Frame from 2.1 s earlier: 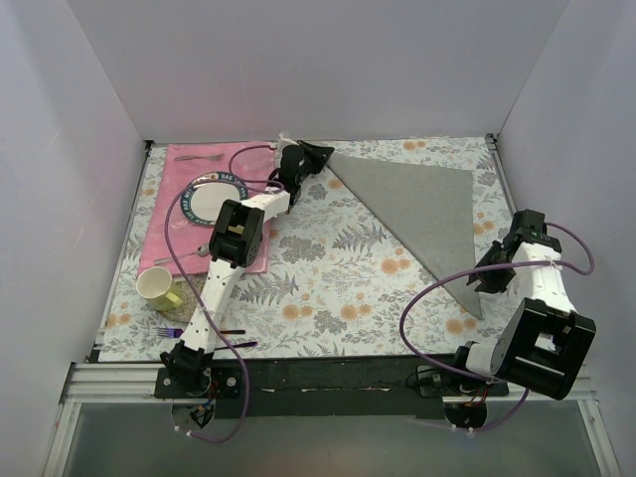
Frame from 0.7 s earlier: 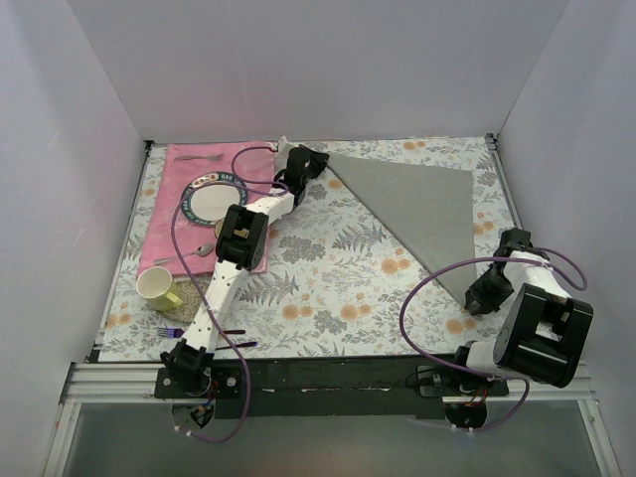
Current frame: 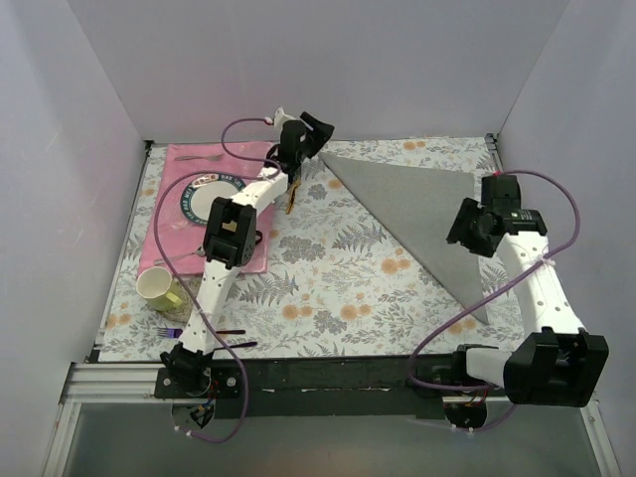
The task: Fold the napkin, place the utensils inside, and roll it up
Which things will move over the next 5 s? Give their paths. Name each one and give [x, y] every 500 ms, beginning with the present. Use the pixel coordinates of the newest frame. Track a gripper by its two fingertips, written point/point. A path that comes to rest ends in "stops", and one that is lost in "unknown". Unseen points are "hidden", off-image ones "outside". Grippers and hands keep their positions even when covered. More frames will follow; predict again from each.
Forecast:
gold knife: [294, 187] [294, 187] [294, 187] [294, 187] [295, 188] [302, 198] [304, 236] [307, 249] [308, 254] [312, 258] [325, 259]
robot's left gripper: [322, 137]/[333, 125] [267, 119]/[290, 100] [277, 206]/[300, 199] [286, 196]/[302, 195] [288, 197]/[300, 196] [298, 207]/[304, 207] [302, 247]/[308, 246] [305, 264]/[310, 261] [306, 265]/[311, 263] [302, 263]/[322, 253] [302, 228]/[313, 214]
robot's right gripper: [450, 241]/[470, 249] [361, 205]/[381, 207] [353, 215]/[373, 215] [394, 246]/[414, 248] [401, 251]/[420, 253] [397, 250]/[416, 252] [370, 245]/[389, 252] [324, 257]/[339, 265] [306, 249]/[317, 257] [306, 259]/[306, 259] [317, 261]/[317, 261]

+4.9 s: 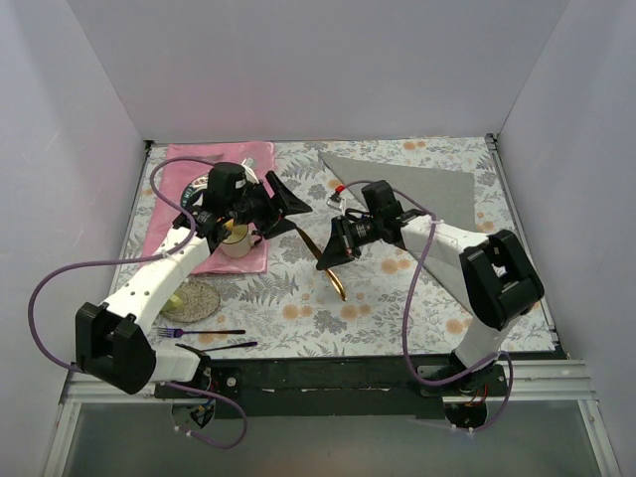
gold knife: [322, 263] [333, 246] [333, 244] [331, 239] [328, 236] [326, 236] [332, 233] [342, 230] [352, 227] [391, 213] [399, 207]
robot's left gripper: [297, 225]/[311, 209] [308, 222]/[316, 209] [316, 213]/[322, 202] [321, 201]/[321, 200] [314, 195]/[315, 194] [310, 202]/[311, 201] [309, 202]/[311, 200] [309, 203]/[311, 201] [287, 207]/[312, 182] [269, 227]/[300, 210] [273, 234]/[307, 224]
robot's right gripper: [317, 266]/[317, 266] [324, 246]/[324, 246] [323, 237]/[323, 237] [315, 227]/[316, 232] [318, 216]/[333, 209] [317, 239]/[327, 233] [318, 246]/[327, 241] [322, 242]/[325, 240] [347, 239]/[350, 237] [408, 226]/[411, 224] [404, 214]/[406, 212]

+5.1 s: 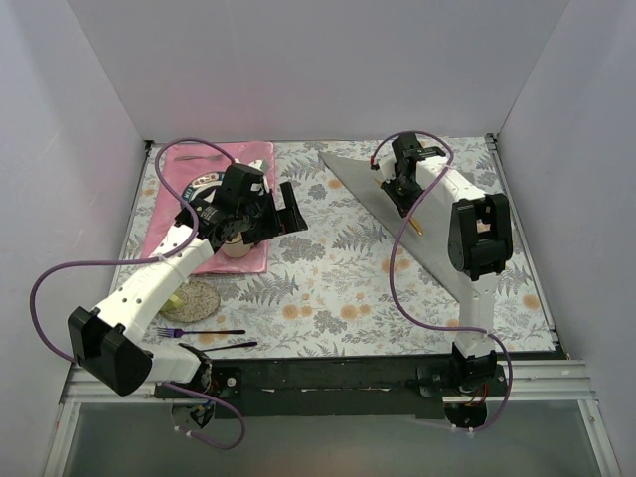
gold knife: [399, 207] [396, 217] [393, 222] stops
robot's left gripper: [272, 235]/[306, 225] [271, 234]/[307, 226] [271, 235]/[306, 227] [270, 236]/[306, 227] [270, 236]/[306, 227] [271, 236]/[306, 227] [271, 236]/[306, 227] [279, 228]/[309, 214] [310, 211]/[330, 199] [326, 187]/[341, 172] [332, 177]/[339, 165]
robot's right gripper: [403, 215]/[405, 213] [400, 226]/[403, 224] [395, 231]/[398, 229] [396, 231]/[399, 229] [401, 229]/[404, 228] [400, 230]/[403, 228] [398, 231]/[404, 227] [395, 208]/[407, 204] [407, 215]/[425, 216] [420, 219]/[439, 222] [431, 221]/[450, 224]

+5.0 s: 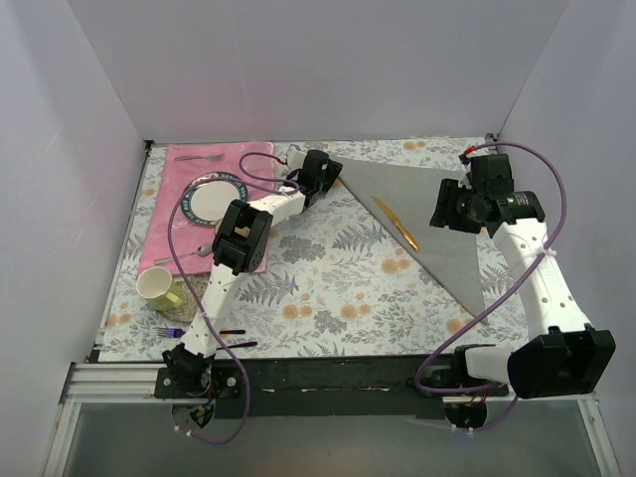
robot's left gripper: [332, 176]/[338, 166] [332, 174]/[333, 173] [315, 189]/[317, 188] [310, 197]/[312, 196] [311, 196]/[313, 196] [311, 193]/[313, 192] [312, 194]/[314, 193] [312, 193]/[314, 192] [313, 192]/[315, 191] [317, 189]/[318, 188] [359, 192]/[361, 192]
robot's right gripper: [432, 222]/[451, 225] [434, 224]/[454, 227] [425, 254]/[442, 258] [407, 243]/[422, 247] [376, 209]/[381, 211] [369, 206]/[372, 207] [368, 208]/[371, 209] [367, 209]/[370, 210] [366, 210]/[369, 211] [371, 204]/[376, 206] [424, 199]/[430, 202]

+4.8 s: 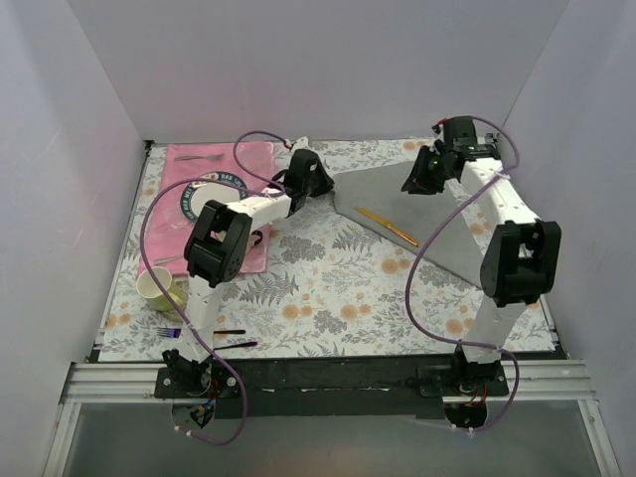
robot's left gripper: [333, 183]/[334, 182] [382, 209]/[384, 209] [386, 219]/[393, 220] [360, 217]/[393, 213] [237, 205]/[266, 179] [236, 227]/[268, 206] [235, 230]/[267, 208] [235, 227]/[266, 206] [237, 227]/[268, 205] [240, 226]/[271, 205] [273, 239]/[295, 220]
robot's right gripper: [403, 189]/[408, 191] [435, 217]/[441, 220] [433, 222]/[439, 225] [414, 222]/[427, 226] [364, 213]/[380, 204] [351, 217]/[364, 205] [354, 219]/[363, 211] [365, 217]/[365, 217] [410, 222]/[410, 222] [424, 249]/[436, 254] [413, 236]/[427, 239]

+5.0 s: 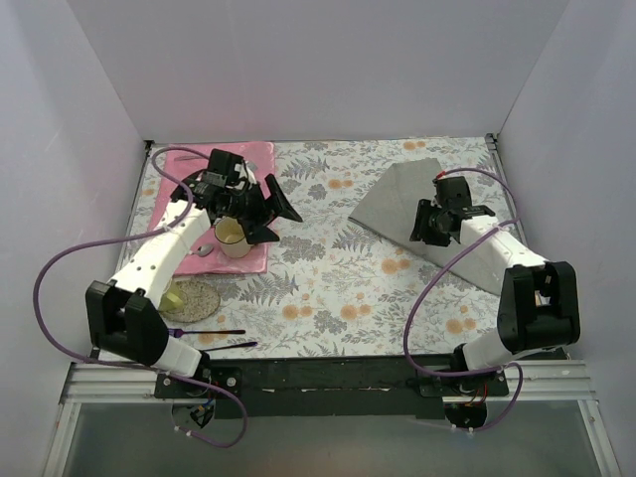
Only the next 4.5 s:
grey cloth napkin: [426, 218] [426, 218] [426, 218] [426, 218] [426, 218] [418, 211] [410, 207] stops
robot's left gripper: [280, 238]/[302, 220] [306, 242]/[336, 228] [281, 240]/[314, 233] [277, 244]/[312, 238] [277, 244]/[311, 238] [277, 243]/[311, 237] [278, 238]/[312, 229] stops
robot's right gripper: [412, 238]/[426, 241] [446, 247]/[463, 257] [485, 276]/[497, 294] [488, 281]/[494, 295] [492, 286]/[492, 286] [460, 230]/[460, 230] [407, 213]/[407, 213] [407, 204]/[407, 204] [396, 207]/[396, 207] [378, 202]/[378, 202]

